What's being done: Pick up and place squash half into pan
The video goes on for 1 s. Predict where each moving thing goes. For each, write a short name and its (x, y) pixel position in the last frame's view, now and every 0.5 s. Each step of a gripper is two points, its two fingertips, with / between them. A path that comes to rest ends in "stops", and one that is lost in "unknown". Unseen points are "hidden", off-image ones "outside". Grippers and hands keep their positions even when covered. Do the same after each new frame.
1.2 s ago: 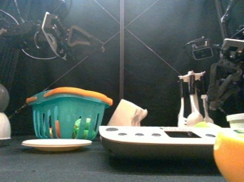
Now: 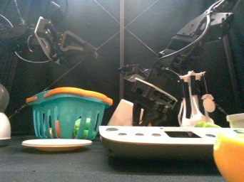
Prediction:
orange squash half: (147, 132) (63, 65) (0, 62)
left gripper: (96, 56)/(96, 51) (88, 58)/(88, 53) (82, 59)/(83, 52)
right gripper: (136, 133)/(146, 133) (51, 64)/(68, 61) outside

